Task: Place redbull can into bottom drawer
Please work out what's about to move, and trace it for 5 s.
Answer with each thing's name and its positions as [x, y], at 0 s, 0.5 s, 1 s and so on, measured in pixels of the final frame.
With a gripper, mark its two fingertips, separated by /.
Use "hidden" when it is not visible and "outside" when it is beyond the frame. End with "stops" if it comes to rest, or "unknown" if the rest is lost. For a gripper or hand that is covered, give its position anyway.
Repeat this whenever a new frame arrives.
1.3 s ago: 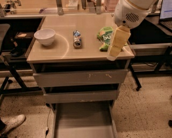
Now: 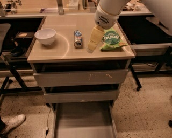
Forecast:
robot gripper: [89, 52]/[100, 18] [85, 48]/[97, 17] [81, 46]/[95, 17] [75, 43]/[91, 16] [72, 40]/[90, 18] [71, 39]/[91, 21] [70, 42]/[91, 25] [70, 44]/[88, 29] [70, 44]/[84, 33] [71, 44]/[80, 37] [72, 44]/[78, 39]

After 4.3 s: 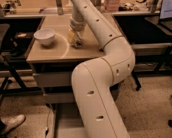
Red Bull can: [77, 40] [76, 40] [77, 39] [79, 40] [80, 45] [80, 47] [83, 47] [86, 56] [87, 63] [88, 70] [91, 84]
robot gripper: [70, 45]/[81, 36] [72, 44]/[79, 38] [73, 43]/[80, 38] [75, 44]/[82, 39] [77, 49]/[83, 44] [76, 50]/[83, 45] [79, 51]/[86, 46] [81, 59]/[89, 54] [82, 67]/[90, 62] [83, 73]/[91, 69] [86, 86]/[94, 82]

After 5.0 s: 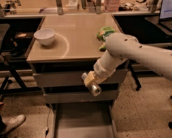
Red Bull can: [91, 84] [93, 91] [94, 100] [94, 108] [93, 114] [92, 117] [89, 123] [89, 123] [88, 124] [88, 124] [87, 125]
robot gripper: [86, 86]/[94, 82] [88, 92]/[96, 89] [89, 101]/[96, 99] [89, 108]/[96, 108] [88, 113]/[96, 114] [87, 116]/[94, 117] [85, 122]/[92, 124] [85, 122]/[92, 124] [85, 122]/[91, 125] [84, 123]/[91, 126] [84, 124]/[90, 127]

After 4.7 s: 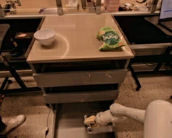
Red Bull can: [88, 124] [86, 126] [85, 127] [84, 129] [83, 128] [83, 129] [84, 130] stops
robot gripper: [84, 123]/[91, 126] [83, 124]/[90, 127] [82, 126]/[88, 129] [81, 126]/[87, 131] [80, 126]/[86, 130] [81, 126]/[86, 131] [81, 126]/[87, 132] [80, 123]/[89, 134] [78, 120]/[92, 135] [85, 112]/[99, 130] [90, 107]/[104, 126]

